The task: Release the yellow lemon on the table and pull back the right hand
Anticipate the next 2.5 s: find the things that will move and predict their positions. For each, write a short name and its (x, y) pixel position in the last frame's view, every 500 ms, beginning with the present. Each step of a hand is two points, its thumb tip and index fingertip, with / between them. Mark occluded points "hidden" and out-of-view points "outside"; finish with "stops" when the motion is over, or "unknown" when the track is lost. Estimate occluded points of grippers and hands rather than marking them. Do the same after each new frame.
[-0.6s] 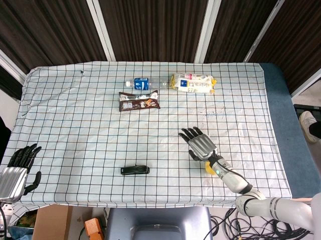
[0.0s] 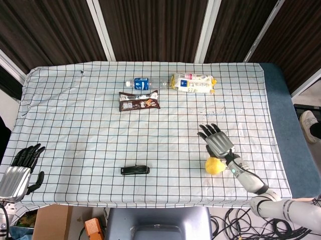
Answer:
right robot hand: (207, 146)/(199, 134) (218, 144)/(210, 133) (217, 145)/(209, 135) (217, 146)/(209, 136) (223, 149)/(215, 137) (233, 151)/(222, 134)

